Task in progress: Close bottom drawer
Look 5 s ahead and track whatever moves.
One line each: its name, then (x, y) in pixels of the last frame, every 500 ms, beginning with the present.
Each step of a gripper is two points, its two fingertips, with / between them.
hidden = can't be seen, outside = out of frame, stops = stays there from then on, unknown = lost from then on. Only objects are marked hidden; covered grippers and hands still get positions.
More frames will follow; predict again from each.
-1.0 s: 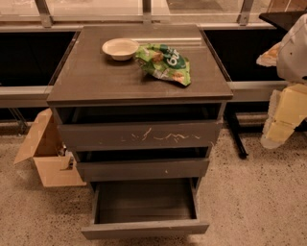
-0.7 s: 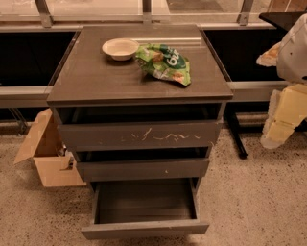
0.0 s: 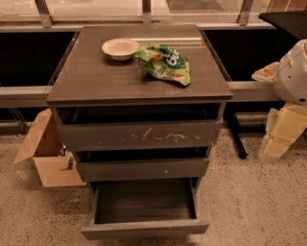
white gripper with yellow fingers: (252, 76)/(264, 159) (233, 95)/(251, 177) (215, 114)/(239, 194) (199, 131)/(227, 210) (189, 145)/(217, 221) (182, 158)/(211, 227) (176, 172)/(202, 235) (171, 185)/(196, 243) (169, 191)/(193, 244) (168, 198)/(192, 244) (167, 207)/(191, 244)

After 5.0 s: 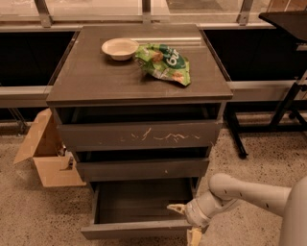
dark gray drawer: (145, 206) (145, 206) (145, 206) (145, 206) (145, 206) (145, 206) (145, 204) (145, 199) (145, 193) (145, 189) (145, 184)
white gripper with yellow fingers: (167, 207)/(191, 244) (169, 222)/(183, 244) (171, 237)/(175, 244) (172, 240)/(174, 243) (173, 241)/(174, 244) (172, 239)/(174, 243) (173, 236)/(175, 239) (173, 226)/(177, 239) (174, 211)/(186, 244) (177, 202)/(187, 237) (180, 192)/(188, 229)

